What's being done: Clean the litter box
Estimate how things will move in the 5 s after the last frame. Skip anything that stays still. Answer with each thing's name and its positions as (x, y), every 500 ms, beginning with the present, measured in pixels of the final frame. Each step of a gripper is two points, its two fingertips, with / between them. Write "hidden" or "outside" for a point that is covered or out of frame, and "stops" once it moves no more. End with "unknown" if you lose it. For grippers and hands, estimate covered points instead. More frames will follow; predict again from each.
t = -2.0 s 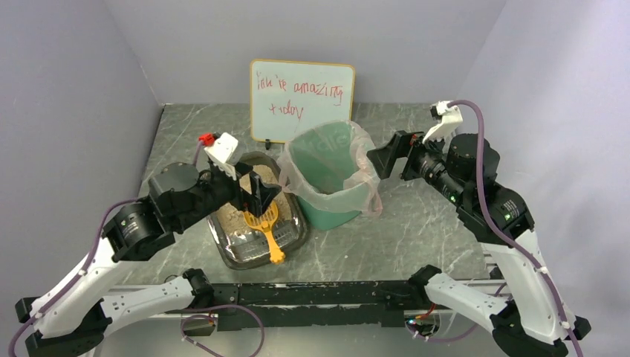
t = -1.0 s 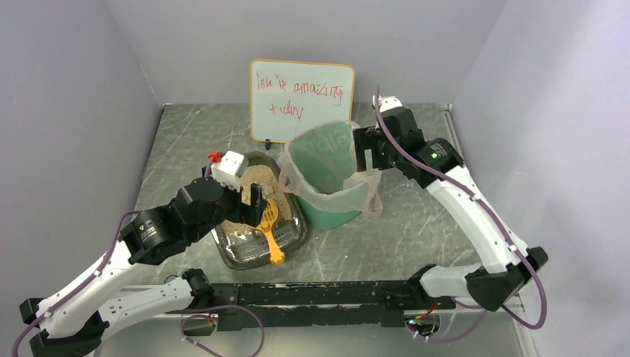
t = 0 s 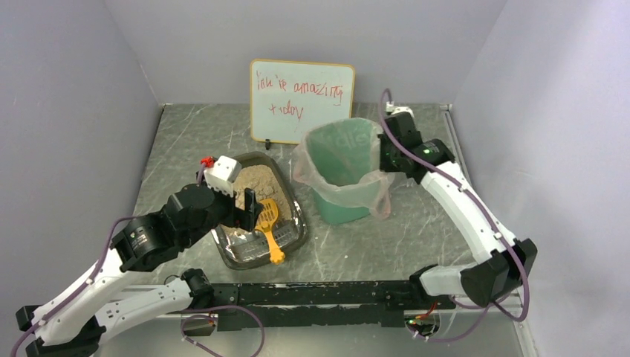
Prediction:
green bin with plastic liner: (347, 170) (370, 165) (389, 161) stops
dark gray litter box: (255, 210) (255, 210) (255, 210) (255, 210) (255, 210) (255, 210) (256, 209) (261, 210) (271, 214) (280, 217) (286, 220)
orange slotted litter scoop: (265, 225) (265, 225) (265, 225) (265, 225) (265, 225) (265, 225) (266, 224) (271, 224) (281, 228) (291, 232) (297, 235)
beige litter clumps: (258, 189) (258, 189) (258, 189) (258, 189) (258, 189) (258, 189) (258, 188) (262, 190) (269, 196) (276, 201) (281, 205)
robot's left gripper: (234, 193)/(264, 205) (230, 194)/(260, 205) (214, 201)/(247, 201) (204, 224)/(235, 214) (205, 230)/(234, 216) (205, 226)/(229, 212) (213, 223)/(223, 218) (219, 221)/(221, 220) (239, 219)/(241, 218) (250, 228)/(253, 227) (246, 240)/(257, 235)
robot's right gripper: (387, 163)/(388, 163) (425, 166)/(426, 166) (420, 150)/(447, 160) (401, 121)/(433, 128) (298, 180)/(326, 168) (282, 200)/(307, 191) (284, 204)/(297, 200) (292, 201)/(297, 200) (312, 205)/(317, 204) (322, 210)/(327, 207) (324, 212)/(335, 206)

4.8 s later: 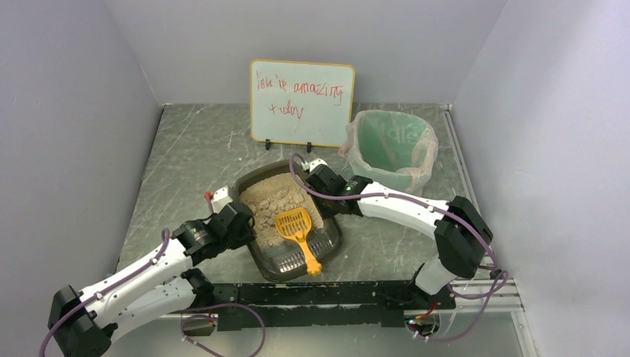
orange slotted litter scoop: (297, 235) (297, 236) (297, 236) (297, 236) (298, 235) (300, 234) (300, 223) (292, 215) (289, 216) (287, 218) (285, 213)
robot's left gripper: (247, 236)/(255, 233) (241, 238)/(257, 232) (234, 216)/(261, 211) (224, 207)/(255, 203) (222, 207)/(253, 203) (222, 210)/(253, 206) (227, 208)/(257, 206) (248, 188)/(274, 187) (267, 210)/(283, 211) (278, 216)/(280, 216) (277, 213)/(277, 213)
robot's right gripper: (323, 212)/(328, 209) (322, 208)/(338, 199) (310, 251)/(331, 238) (307, 267)/(330, 255) (307, 272)/(325, 262) (312, 273)/(324, 266) (317, 263)/(329, 255) (321, 256)/(331, 244) (331, 254)/(337, 239) stops

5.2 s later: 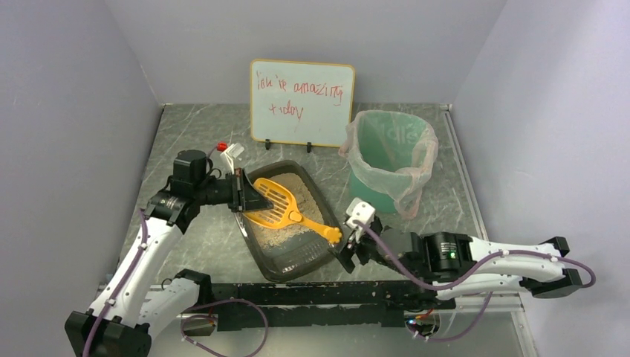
orange slotted litter scoop: (285, 209) (282, 197) (282, 193) (282, 193) (282, 193) (282, 193) (284, 193) (299, 185) (315, 176) (321, 182) (321, 197)
robot's left gripper: (273, 205)/(273, 205) (269, 195)/(269, 195) (267, 190)/(267, 190) (269, 189)/(269, 189) (269, 189)/(269, 189) (269, 190)/(269, 190) (269, 190)/(269, 190) (266, 189)/(271, 189) (243, 174)/(262, 172) (225, 179)/(250, 176) (232, 182)/(255, 183)
robot's right gripper: (329, 247)/(347, 222) (325, 219)/(350, 204) (326, 195)/(339, 187) (329, 203)/(335, 198) (310, 213)/(312, 208) (313, 206)/(316, 200) (314, 202)/(315, 201) (319, 201)/(320, 199) (342, 189)/(345, 188) (344, 194)/(347, 193) (338, 206)/(342, 205)

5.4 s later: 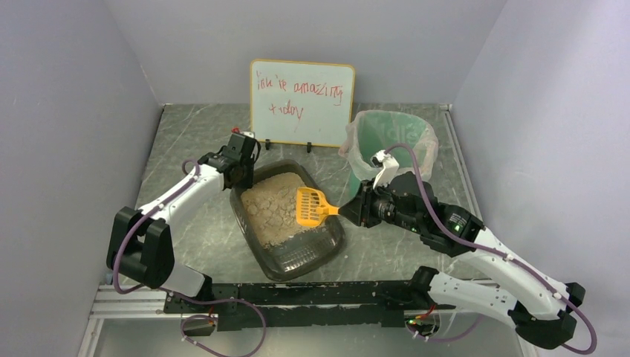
dark gray litter box: (287, 220) (290, 205) (289, 212) stops
orange slotted litter scoop: (321, 208) (323, 209) (328, 209) (324, 213) (312, 214) (301, 213) (299, 215) (304, 217) (306, 217) (305, 210) (304, 202)
beige litter clumps: (282, 210) (282, 199) (282, 204) (282, 206) (280, 206) (278, 206) (278, 208) (281, 210) (285, 210) (284, 203) (283, 194)
robot's left gripper: (238, 183)/(247, 184) (235, 189)/(239, 189) (231, 200)/(235, 200) (228, 199)/(245, 200) (226, 179)/(246, 180) stops
robot's right gripper: (340, 209)/(344, 208) (340, 210)/(344, 209) (342, 208)/(347, 208) (330, 209)/(335, 210) (322, 212)/(326, 214) (312, 213)/(315, 215) (311, 216)/(314, 218) (322, 220)/(324, 222) (329, 221)/(330, 223) (330, 219)/(331, 220) (331, 212)/(331, 213)

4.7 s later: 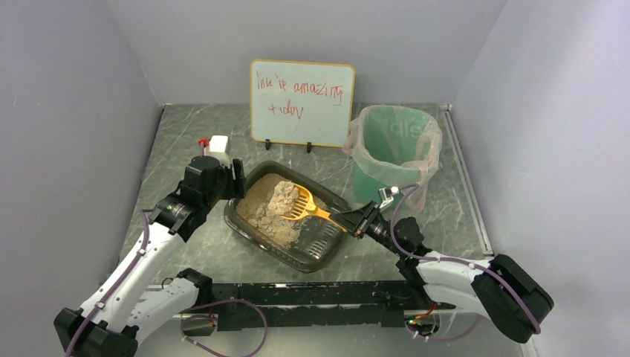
orange slotted litter scoop: (304, 206) (305, 199) (304, 196) (302, 196) (300, 195) (305, 192) (305, 193) (304, 194) (301, 198) (303, 195) (305, 192)
beige litter clumps: (282, 198) (284, 191) (284, 188) (282, 188) (283, 188) (293, 188) (295, 190) (295, 192) (292, 196) (294, 193) (296, 189)
robot's right gripper: (330, 215)/(330, 216) (332, 210)/(332, 211) (335, 208)/(334, 208) (332, 207)/(331, 208) (332, 207)/(332, 208) (337, 206)/(336, 206) (333, 208)/(332, 209) (334, 206)/(334, 207) (333, 209)/(333, 210) (334, 209)/(334, 211) (337, 204)/(337, 205)

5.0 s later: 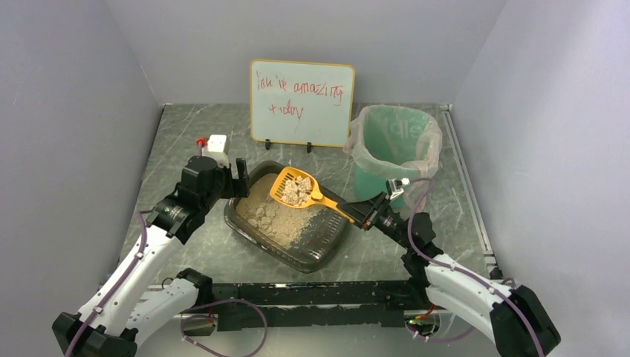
orange slotted litter scoop: (305, 192) (327, 168) (362, 138) (406, 141) (417, 149) (420, 145) (418, 133) (415, 123) (398, 111) (353, 130) (324, 180)
beige litter clumps: (296, 189) (320, 163) (356, 130) (403, 133) (413, 147) (410, 153) hidden hidden hidden hidden hidden
robot's right gripper: (337, 204)/(337, 205) (349, 180)/(349, 181) (387, 160)/(387, 162) (427, 164)/(429, 167) (426, 162)/(431, 165) (425, 152)/(431, 153) (425, 142)/(431, 142) (425, 129)/(432, 129) (423, 115)/(429, 116) (376, 140)/(380, 140) (346, 181)/(349, 182)

